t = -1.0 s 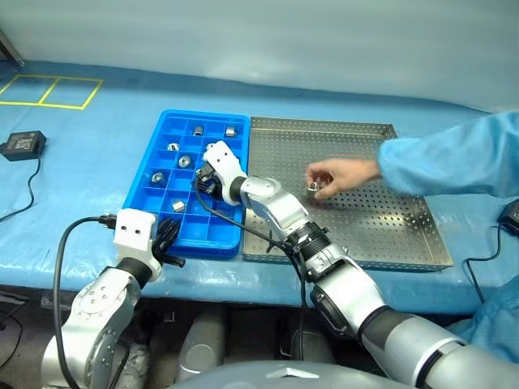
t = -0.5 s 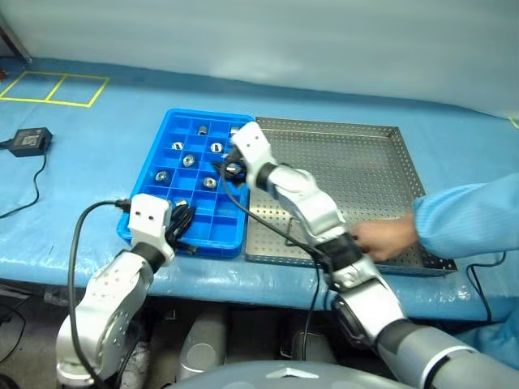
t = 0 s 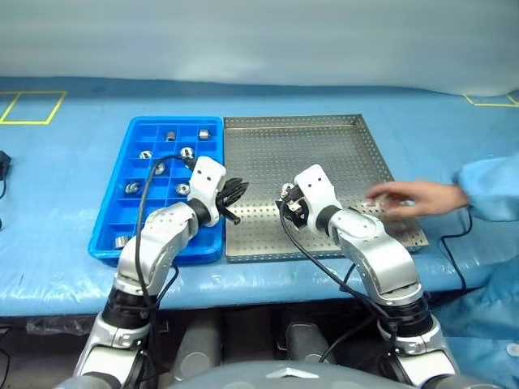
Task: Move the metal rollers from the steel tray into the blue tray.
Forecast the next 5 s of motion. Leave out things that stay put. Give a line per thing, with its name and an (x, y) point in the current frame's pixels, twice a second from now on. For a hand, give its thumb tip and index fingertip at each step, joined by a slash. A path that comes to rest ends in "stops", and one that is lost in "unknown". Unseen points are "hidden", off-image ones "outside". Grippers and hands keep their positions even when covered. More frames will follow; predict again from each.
metal roller: (287, 191) (274, 190) (276, 189) (265, 182) (230, 183) (192, 211) (171, 227) (178, 226) hidden hidden hidden
metal roller: hidden hidden hidden hidden hidden hidden (346, 230) (347, 231) (335, 229) (331, 225) (312, 218)
left robot hand: (238, 221)/(247, 184) (247, 219)/(255, 188) (233, 227)/(240, 192) (208, 224)/(211, 187) (178, 230)/(176, 189) (159, 249)/(152, 209) (154, 259)/(147, 218) (187, 249)/(187, 206) (233, 250)/(250, 206) (245, 253)/(268, 211) (238, 253)/(257, 211)
right robot hand: (290, 191)/(277, 203) (286, 189)/(283, 200) (275, 180)/(271, 193) (265, 175)/(258, 187) (235, 178)/(221, 190) (196, 206)/(183, 220) (178, 219)/(163, 234) (218, 204)/(197, 213) (307, 197)/(294, 206) (323, 206)/(318, 219) (312, 209)/(305, 222)
human hand: (384, 214)/(367, 196) (482, 254)/(478, 250) (481, 255)/(494, 248) (487, 261)/(501, 255) (494, 270)/(507, 264) (505, 283)/(513, 278) (513, 294)/(517, 287) (514, 297)/(517, 290) (503, 282)/(516, 276) (496, 273)/(511, 267) (493, 271)/(508, 264)

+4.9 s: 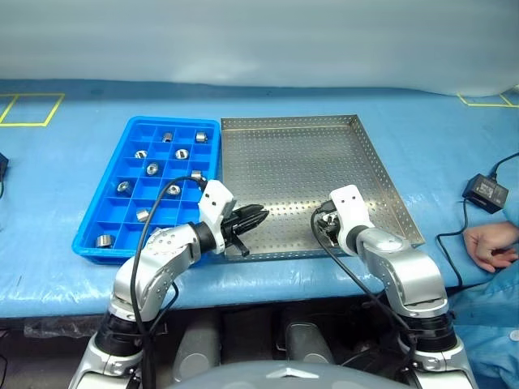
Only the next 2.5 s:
metal roller: (328, 224) (251, 197) hidden (211, 208) hidden hidden
left robot hand: (247, 253)/(268, 211) (203, 254)/(214, 209) (189, 254)/(196, 208) (191, 253)/(195, 206) (217, 226)/(221, 186) (204, 221)/(220, 191)
right robot hand: (326, 214)/(321, 227) (255, 190)/(240, 203) (228, 186)/(209, 198) (221, 176)/(201, 189) (309, 186)/(290, 194) (304, 179)/(280, 202)
human hand: (493, 271)/(508, 264) (493, 271)/(508, 264) (499, 281)/(512, 277) (514, 295)/(517, 292) outside outside

